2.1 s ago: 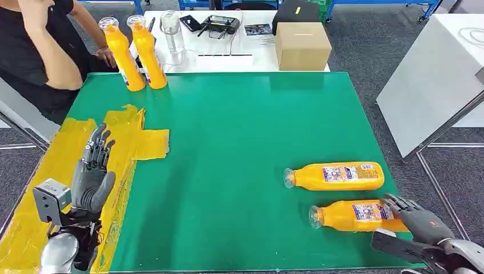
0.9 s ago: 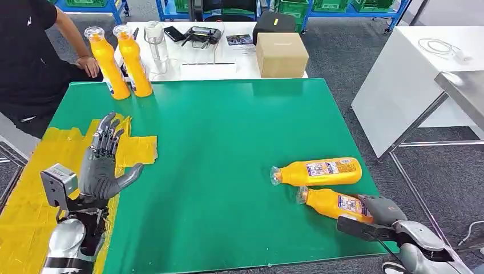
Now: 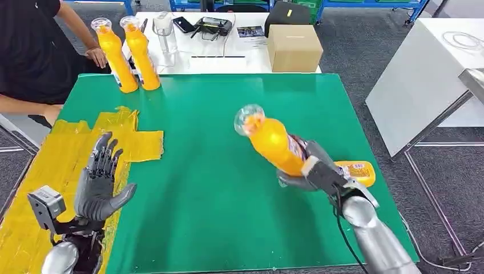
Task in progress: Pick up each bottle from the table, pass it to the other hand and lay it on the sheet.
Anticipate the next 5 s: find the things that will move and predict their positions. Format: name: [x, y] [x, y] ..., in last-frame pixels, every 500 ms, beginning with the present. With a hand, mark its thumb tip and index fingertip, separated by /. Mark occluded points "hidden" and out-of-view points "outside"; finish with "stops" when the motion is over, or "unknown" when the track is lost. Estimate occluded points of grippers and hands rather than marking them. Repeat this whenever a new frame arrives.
orange juice bottle: [275, 143] [222, 107] [138, 151] [127, 164] [129, 172] [131, 181] [135, 185] [137, 189] [124, 189] [93, 188] [96, 196]
left robot hand: [135, 185]/[122, 150] [141, 178]/[141, 144] [152, 176]/[154, 144] [155, 181]/[153, 145] [155, 185]/[153, 152] [156, 194]/[155, 160] [158, 199]/[155, 161] [158, 203]/[152, 163] [144, 203]/[137, 167] [116, 203]/[122, 169] [118, 211]/[125, 182]
right robot hand: [278, 175]/[290, 136] [228, 146]/[245, 107] [163, 187]/[164, 142] [154, 200]/[155, 156] [154, 204]/[155, 164] [158, 206]/[158, 168] [166, 208]/[164, 164] [177, 208]/[175, 161] [202, 200]/[202, 155] [225, 186]/[216, 148] [227, 182]/[217, 144]
human hand on the left: [64, 108]/[58, 123] [62, 107]/[57, 123] [64, 107]/[58, 123] [64, 107]/[58, 123] [63, 107]/[58, 123] [77, 107]/[71, 122] [111, 106]/[105, 121] [138, 106]/[132, 120] stops

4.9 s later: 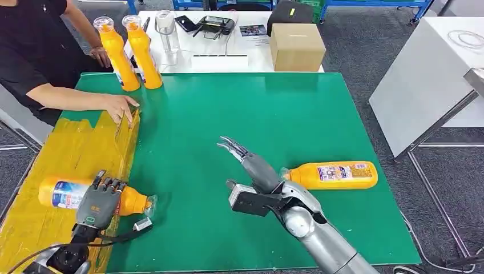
orange juice bottle: [95, 197] [98, 193] [101, 190] [104, 188] [106, 189] [109, 191] [109, 191] [109, 191] [83, 168] [20, 113] [72, 70]
left robot hand: [119, 211]/[125, 183] [118, 210]/[126, 179] [116, 208]/[128, 174] [116, 207]/[123, 169] [117, 206]/[109, 163] [117, 204]/[95, 156] [103, 198]/[70, 148] [99, 214]/[95, 160] [97, 216]/[94, 162] [91, 215]/[90, 161] [88, 208]/[89, 157]
right robot hand: [228, 182]/[217, 144] [225, 181]/[214, 143] [223, 179]/[212, 142] [223, 181]/[212, 143] [226, 185]/[216, 147] [230, 190]/[220, 151] [239, 191]/[231, 151] [274, 193]/[278, 146] [303, 196]/[305, 151] [325, 192]/[325, 152] [342, 187]/[341, 152]
human hand on the left: [139, 105]/[132, 123] [139, 107]/[132, 124] [138, 108]/[131, 125] [138, 109]/[131, 125] [138, 108]/[130, 124] [138, 107]/[130, 124] [138, 106]/[134, 123] [95, 153]/[74, 170] [67, 148]/[49, 166] [20, 119]/[16, 130] [77, 89]/[85, 97]

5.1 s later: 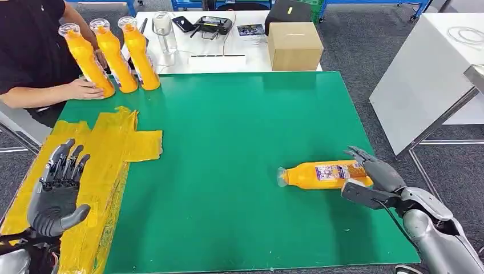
orange juice bottle: [330, 175] [330, 175] [330, 175] [330, 175] [331, 178] [333, 182] [312, 168] [279, 146] [246, 140] [221, 142] [198, 142]
left robot hand: [88, 207]/[88, 156] [91, 207]/[93, 157] [93, 203]/[97, 154] [95, 201]/[101, 154] [94, 201]/[101, 154] [93, 200]/[101, 154] [101, 203]/[111, 158] [113, 203]/[126, 158] [125, 199]/[139, 155] [141, 200]/[153, 157] [150, 204]/[160, 159]
right robot hand: [345, 185]/[344, 151] [336, 188]/[336, 154] [330, 188]/[330, 155] [331, 189]/[336, 155] [336, 193]/[340, 162] [341, 197]/[345, 169] [321, 190]/[328, 159] [289, 178]/[299, 141] [255, 177]/[268, 138] [234, 181]/[245, 140] [216, 181]/[225, 137]
human hand on the left: [93, 83]/[104, 91] [79, 63]/[82, 74] outside outside outside outside outside outside outside outside outside

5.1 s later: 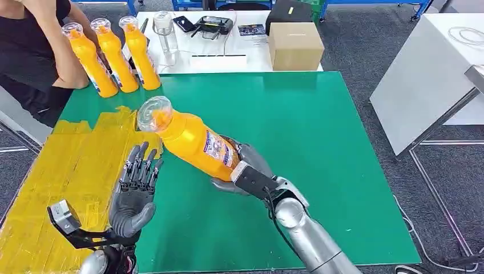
orange juice bottle: [194, 142] [153, 165] [142, 180] [144, 185] [147, 187] [145, 193] [135, 193] [108, 183] [91, 193] [86, 195] [85, 198]
left robot hand: [152, 204]/[161, 160] [159, 197]/[156, 146] [158, 193]/[156, 151] [159, 193]/[162, 165] [161, 196]/[165, 171] [160, 201]/[161, 176] [151, 203]/[144, 173] [132, 195]/[128, 159] [118, 205]/[124, 171] [113, 206]/[120, 174] [115, 208]/[117, 170]
right robot hand: [213, 181]/[221, 136] [185, 200]/[185, 154] [175, 213]/[175, 173] [174, 217]/[176, 178] [175, 219]/[177, 180] [185, 213]/[187, 170] [207, 201]/[206, 153] [225, 191]/[212, 151] [226, 185]/[210, 147] [225, 186]/[208, 148] [223, 184]/[206, 145]

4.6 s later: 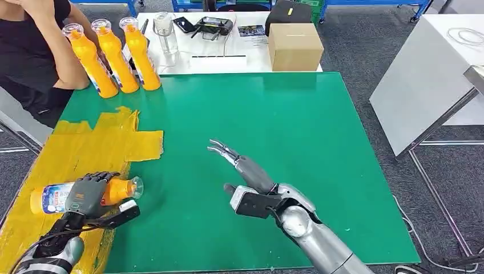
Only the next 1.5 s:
left robot hand: [112, 206]/[119, 173] [115, 208]/[116, 169] [118, 211]/[112, 164] [122, 213]/[109, 160]
right robot hand: [225, 186]/[207, 148] [223, 183]/[206, 145] [222, 180]/[205, 141] [220, 176]/[204, 137]

